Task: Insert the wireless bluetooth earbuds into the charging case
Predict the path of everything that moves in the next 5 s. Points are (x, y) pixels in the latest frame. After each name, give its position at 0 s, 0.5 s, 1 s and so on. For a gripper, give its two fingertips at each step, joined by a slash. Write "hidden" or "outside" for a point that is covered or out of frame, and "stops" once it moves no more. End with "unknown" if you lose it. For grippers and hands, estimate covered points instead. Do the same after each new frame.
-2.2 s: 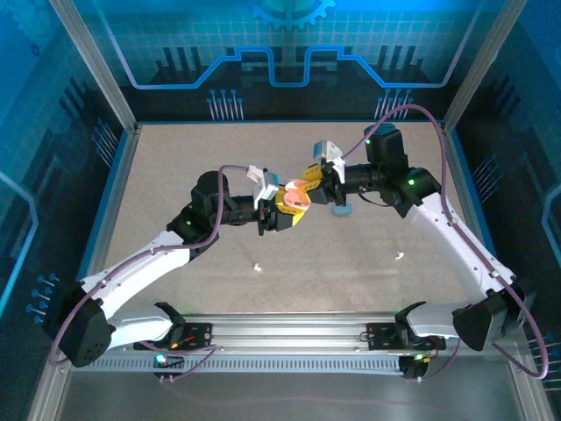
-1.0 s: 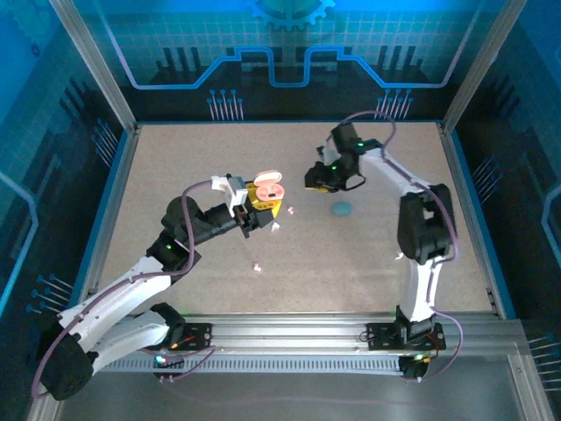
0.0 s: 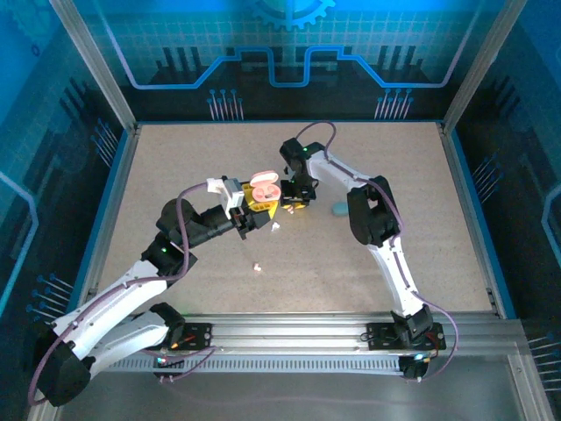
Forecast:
pink charging case: (266, 189) (266, 189) (266, 189) (266, 189) (266, 189) (266, 189) (267, 189) (266, 188) (263, 186) (271, 191) (279, 196)
pink earbud: (290, 210) (292, 217) (297, 228) (306, 245) (307, 246) (308, 247) (309, 244) (305, 228) (299, 200) (301, 197) (302, 194)
robot's left gripper: (269, 188)/(276, 200) (269, 190)/(276, 201) (269, 190)/(276, 201) (269, 190)/(276, 201) (269, 190)/(276, 201) (269, 190)/(276, 201) (271, 190)/(277, 201) (270, 188)/(277, 199) (264, 186)/(271, 196) (267, 190)/(275, 201) (281, 196)/(287, 207)
robot's right gripper: (286, 207)/(294, 207) (287, 209)/(291, 209) (297, 226)/(301, 225) (301, 242)/(306, 240) (303, 245)/(309, 242) (302, 245)/(309, 243) (305, 245)/(310, 244) (301, 217)/(305, 217) (296, 194)/(297, 196) (297, 190)/(298, 192) (300, 188)/(302, 189)

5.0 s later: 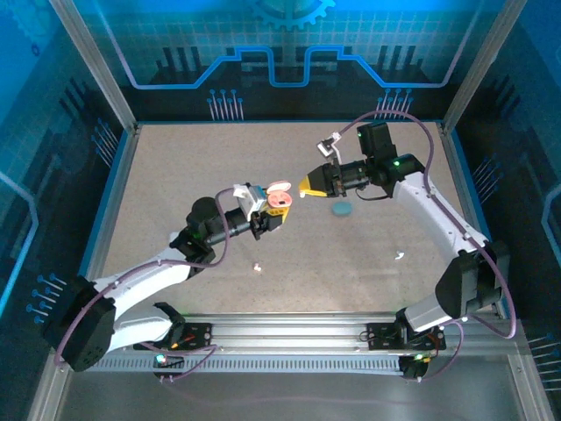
pink charging case: (279, 196) (283, 197) (284, 196) (283, 194) (282, 195) (283, 195) (284, 195) (286, 194) (288, 194) stops
pink earbud: (302, 194) (299, 194) (296, 192) (305, 187) (307, 188) (304, 190) (301, 192) (299, 194) (297, 193) (294, 195) (290, 196)
robot's left gripper: (281, 196)/(287, 207) (286, 196)/(292, 207) (287, 195)/(292, 206) (284, 194)/(290, 205) (284, 194)/(290, 205) (285, 196)/(291, 207) (287, 196)/(293, 207) (287, 194)/(293, 205) (290, 193)/(296, 204) (296, 193)/(302, 204) (296, 189)/(302, 200)
robot's right gripper: (300, 188)/(302, 189) (296, 190)/(297, 191) (295, 186)/(296, 187) (306, 178)/(307, 181) (306, 180)/(307, 183) (303, 184)/(304, 187) (300, 187)/(301, 189) (297, 188)/(298, 190) (296, 187)/(297, 189) (290, 189)/(292, 191) (288, 190)/(289, 191)

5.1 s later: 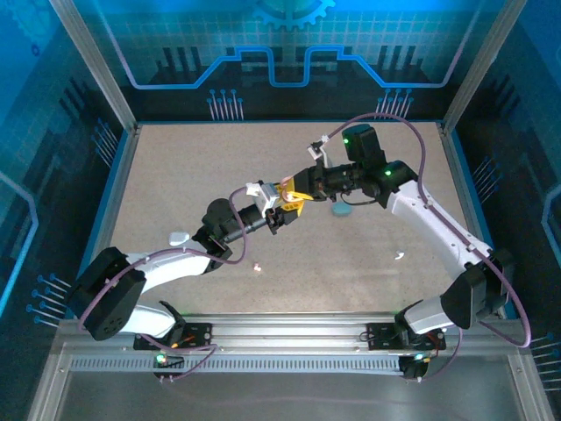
pink charging case: (291, 191) (292, 191) (293, 191) (291, 189) (290, 187) (276, 183) (246, 177) (237, 178) (234, 180) stops
pink earbud: (289, 196) (290, 196) (290, 196) (289, 194) (287, 191) (274, 187) (244, 183) (235, 184) (231, 186) stops
robot's left gripper: (296, 189)/(302, 200) (297, 190)/(304, 200) (297, 190)/(304, 201) (297, 190)/(304, 201) (297, 189)/(304, 200) (278, 179)/(287, 189) (246, 173)/(257, 184) (237, 178)/(249, 189) stops
robot's right gripper: (288, 190)/(290, 191) (288, 188)/(290, 189) (288, 191)/(291, 191) (288, 190)/(294, 191) (289, 187)/(298, 188) (336, 182)/(344, 183) (288, 241)/(297, 242) (255, 262)/(265, 261) (251, 264)/(260, 262) stops

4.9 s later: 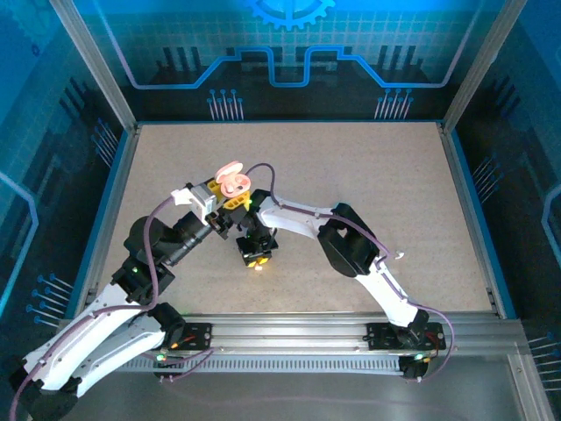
pink charging case: (233, 181) (234, 181) (249, 181) (265, 182) (289, 189) (291, 190) (294, 192) stops
pink earbud: (231, 187) (231, 187) (246, 186) (262, 187) (286, 193) (288, 195) (290, 196) stops
pink earbud: (258, 268) (258, 268) (284, 249) (311, 229) (337, 203) (325, 201) (313, 198) (303, 196) stops
robot's left gripper: (236, 179)/(247, 190) (237, 179)/(248, 190) (240, 179)/(251, 189) (267, 180)/(276, 191) (290, 188)/(298, 199) (296, 189)/(302, 200) (297, 191)/(303, 202) stops
robot's right gripper: (252, 265)/(259, 263) (253, 266)/(259, 264) (264, 264)/(269, 263) (311, 226)/(315, 227) (333, 198)/(337, 200) (328, 188)/(331, 189) (310, 187)/(313, 188) (301, 190)/(304, 191) (300, 190)/(304, 191) (299, 191)/(305, 192) (300, 189)/(308, 190)

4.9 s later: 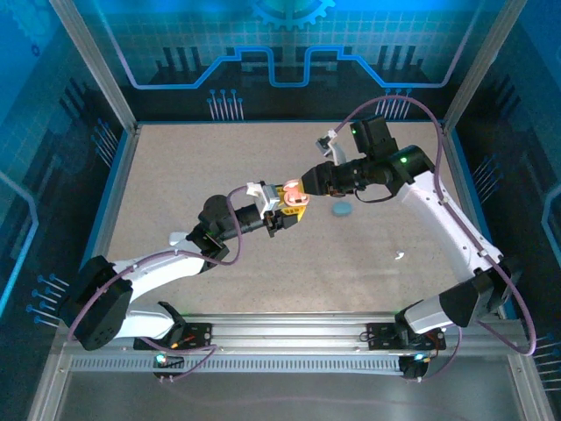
pink charging case: (296, 194) (296, 194) (297, 194) (296, 195) (296, 197) (296, 198) (297, 196) (303, 191) (310, 196) (305, 200) (305, 201)
robot's left gripper: (299, 193)/(304, 205) (299, 193)/(304, 205) (299, 194)/(304, 206) (299, 194)/(304, 207) (299, 194)/(304, 206) (299, 193)/(304, 205) (299, 192)/(305, 206) (294, 193)/(305, 214) (267, 184)/(284, 202) (248, 184)/(268, 195) (223, 189)/(246, 189)
robot's right gripper: (299, 189)/(308, 190) (315, 178)/(324, 179) (318, 165)/(328, 171) (299, 171)/(309, 177) (301, 187)/(309, 193) (298, 196)/(302, 202) (297, 195)/(299, 199) (313, 182)/(315, 186) (314, 195)/(319, 199) (301, 196)/(306, 200) (303, 196)/(313, 201)

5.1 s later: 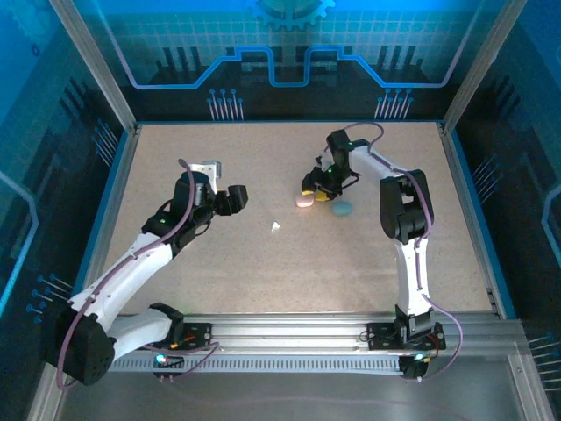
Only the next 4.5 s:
white charging case: hidden hidden (179, 239) (182, 239) (186, 239) (205, 242) (249, 257) (285, 268) stops
robot's left gripper: (218, 190)/(242, 189) (180, 209)/(208, 200) (165, 230)/(194, 225) (169, 239)/(194, 235) (173, 240)/(193, 237) (194, 240)/(210, 240) (251, 254)/(268, 258) (278, 263)/(294, 269) (272, 256)/(295, 263) (226, 232)/(250, 230)
robot's right gripper: (303, 194)/(314, 198) (306, 186)/(320, 190) (308, 184)/(322, 187) (308, 190)/(322, 193) (308, 194)/(322, 198) (313, 201)/(327, 204) (326, 213)/(340, 219) (341, 224)/(355, 231) (328, 227)/(343, 229) (290, 265)/(301, 248)

